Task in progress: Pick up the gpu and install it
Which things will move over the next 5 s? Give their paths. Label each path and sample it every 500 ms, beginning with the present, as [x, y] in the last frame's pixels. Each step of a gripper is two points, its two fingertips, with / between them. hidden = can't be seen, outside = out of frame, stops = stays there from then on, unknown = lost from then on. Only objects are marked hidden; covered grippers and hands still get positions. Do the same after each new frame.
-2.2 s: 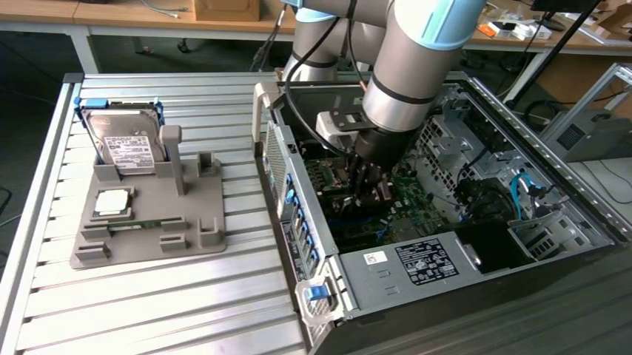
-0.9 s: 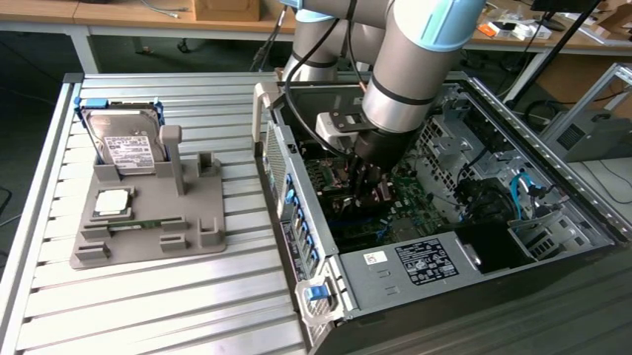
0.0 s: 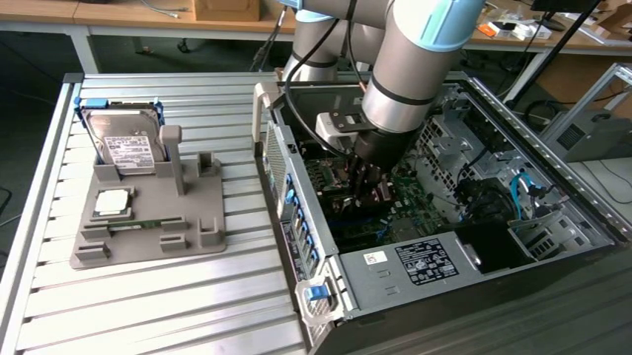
gripper: [349, 199]/[352, 208] [349, 199]/[352, 208] [349, 201]/[353, 210] [349, 201]/[353, 210] [349, 202]/[352, 210] [349, 202]/[352, 210] [349, 202]/[352, 210] [347, 197]/[355, 215] [347, 195]/[356, 216] [348, 192]/[357, 213] [350, 187]/[359, 208]

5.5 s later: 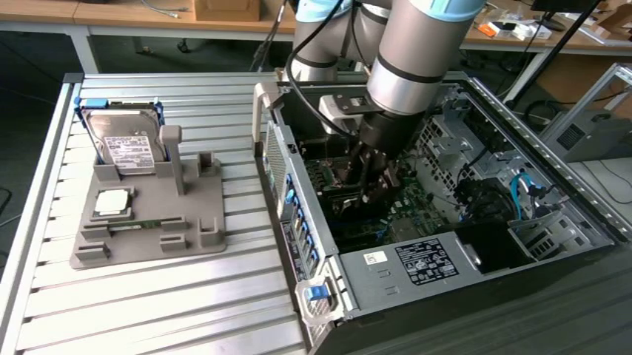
gripper: [351, 182]/[361, 204] [353, 179]/[362, 200] [354, 178]/[362, 195] [357, 182]/[360, 187] [359, 183]/[359, 183] [360, 184]/[360, 184] [365, 184]/[365, 184] [366, 183]/[366, 184] [367, 183]/[367, 184] [371, 183]/[371, 183] [378, 182]/[378, 182]

